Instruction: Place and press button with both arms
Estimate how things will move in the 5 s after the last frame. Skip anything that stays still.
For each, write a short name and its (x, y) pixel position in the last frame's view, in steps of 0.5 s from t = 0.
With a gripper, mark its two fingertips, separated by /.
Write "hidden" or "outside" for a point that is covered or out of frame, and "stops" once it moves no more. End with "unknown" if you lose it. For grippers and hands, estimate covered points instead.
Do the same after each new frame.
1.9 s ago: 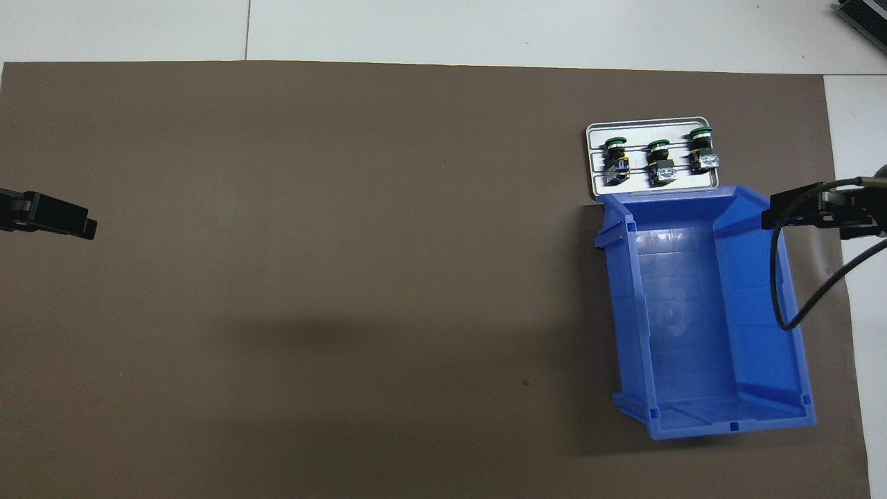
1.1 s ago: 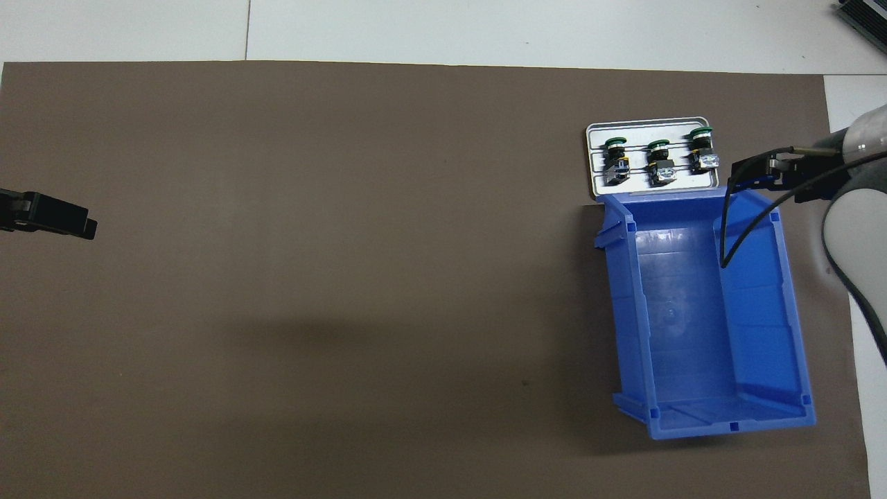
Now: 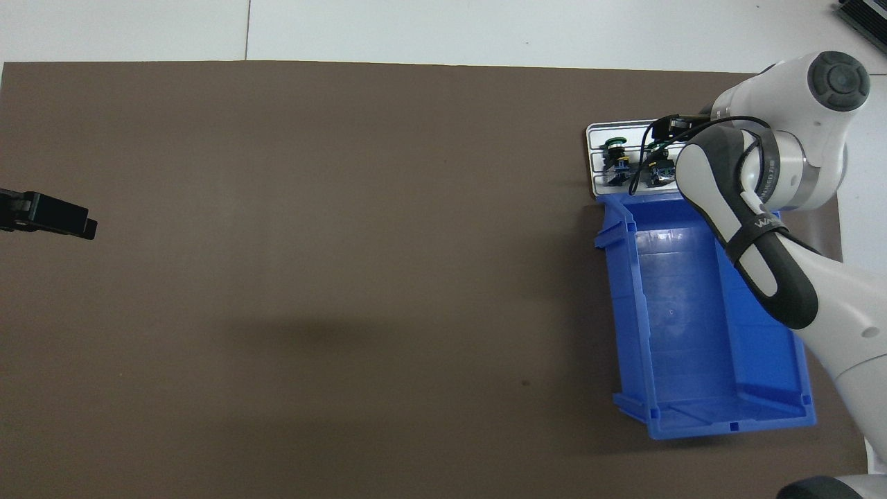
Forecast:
robot's right gripper: (702, 142)/(658, 138) (682, 146)/(641, 143) (672, 159)/(638, 158) (663, 160)/(645, 160) (679, 148)/(660, 147) (675, 122)/(652, 121) (547, 150)/(527, 138) (476, 197)/(462, 180) (424, 204)/(418, 184) (419, 212)/(417, 192) (420, 227)/(418, 206)

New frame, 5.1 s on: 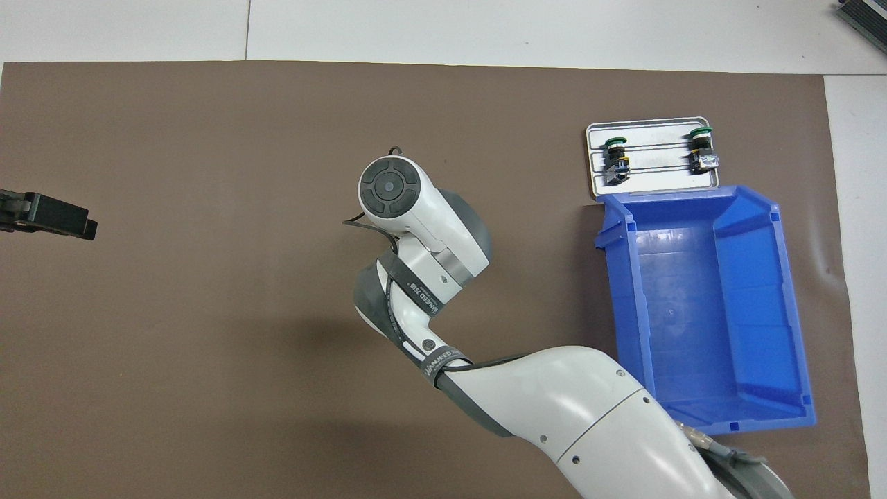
robot's left gripper: (85, 229)/(8, 222) (87, 227)/(11, 219) (111, 226)/(45, 194) (192, 221)/(148, 165) (294, 197)/(280, 161) (355, 203)/(342, 166) (409, 216)/(396, 184) (421, 223)/(408, 193) (427, 225)/(415, 199) (425, 219)/(418, 205) (420, 203)/(412, 187)
robot's right gripper: (422, 233)/(419, 208) (437, 239)/(435, 195) (577, 186)/(557, 132) (730, 211)/(670, 157) (756, 286)/(678, 268) (798, 307)/(724, 303) (804, 270)/(735, 268) (800, 272)/(730, 268) (814, 265)/(741, 262) stops

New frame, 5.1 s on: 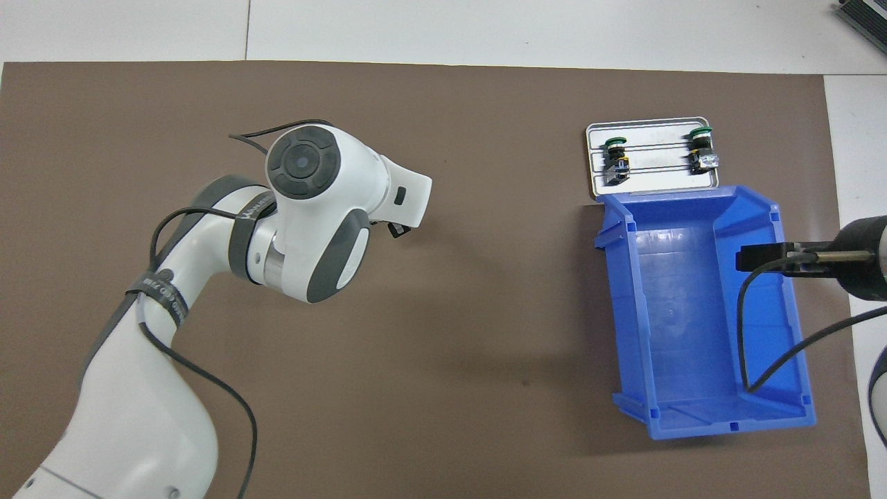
green push button: hidden hidden hidden (349, 214) (359, 226) (358, 237) (358, 249) (354, 262) (351, 270) stops
robot's left gripper: (404, 204)/(396, 188) (345, 212)/(337, 197) (333, 213)/(325, 198) (353, 216)/(343, 201) (363, 231)/(354, 216) (364, 247)/(355, 233) (362, 252)/(353, 238) (356, 260)/(347, 245) (346, 280)/(325, 242) (327, 287)/(308, 249) (274, 289)/(257, 252)

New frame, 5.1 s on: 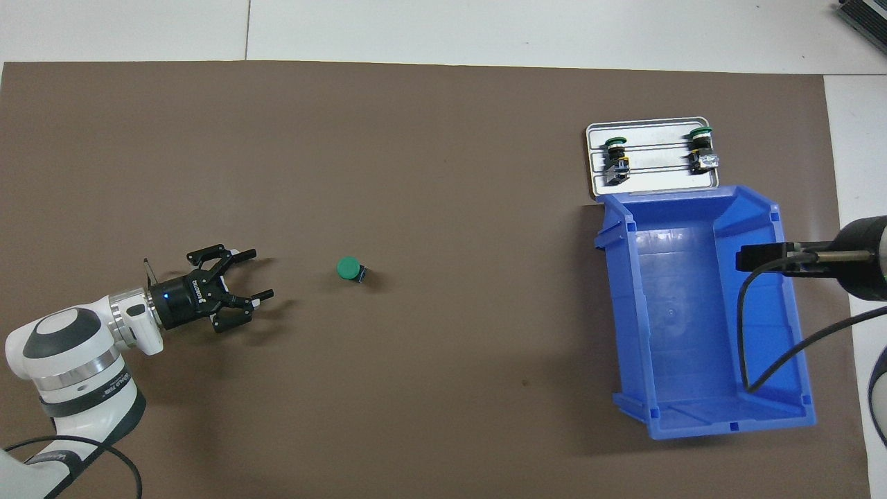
robot's left gripper: (268, 287)/(252, 251) (254, 277)/(241, 243) (231, 268)/(215, 243) (251, 247)/(225, 230) (287, 234)/(287, 234) (318, 240)/(318, 240) (328, 245)/(328, 245) (345, 252)/(345, 252) (346, 255)/(345, 255) (346, 256)/(345, 255) (336, 252)/(315, 246)

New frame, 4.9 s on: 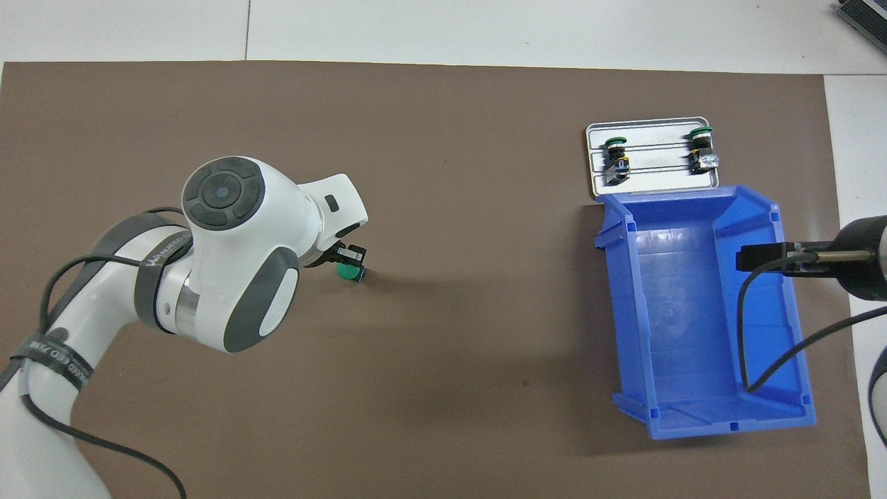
robot's left gripper: (342, 253)/(329, 250) (289, 241)/(235, 234) (216, 218)/(155, 208) (102, 205)/(27, 194) (86, 216)/(9, 205) (92, 237)/(17, 227) (92, 238)/(16, 228) (86, 236)/(9, 226) stops
robot's right gripper: (814, 265)/(742, 261) (814, 265)/(742, 261) (817, 265)/(744, 261) (846, 266)/(772, 258) (810, 265)/(737, 258) (643, 201)/(573, 204) (457, 193)/(402, 185) (378, 248)/(334, 237) (373, 254)/(331, 244) (377, 262)/(336, 255) (374, 268)/(336, 264)

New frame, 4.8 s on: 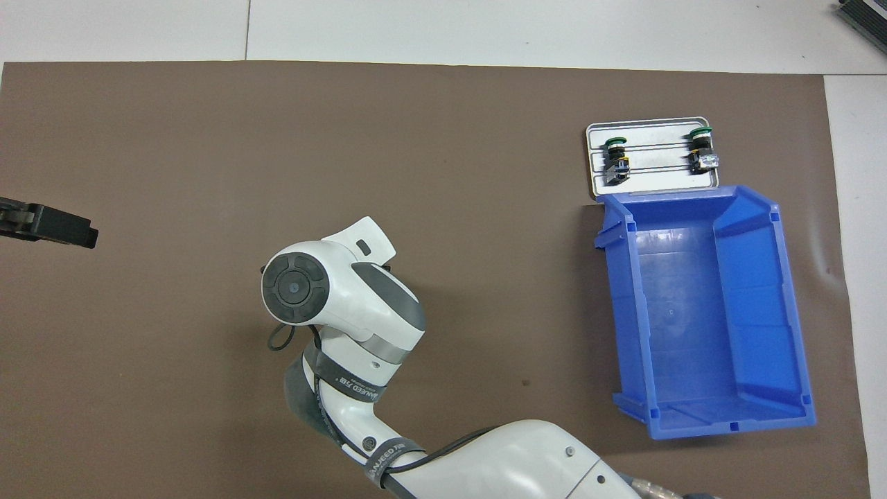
robot's right gripper: (373, 266)/(335, 260) (376, 268)/(337, 266) (376, 268)/(333, 266) (377, 272)/(336, 269) (371, 278)/(333, 274) (369, 277)/(335, 274) (367, 274)/(342, 272) (366, 274)/(343, 271) (386, 255)/(362, 252) (501, 167)/(474, 161) (657, 151)/(627, 144)

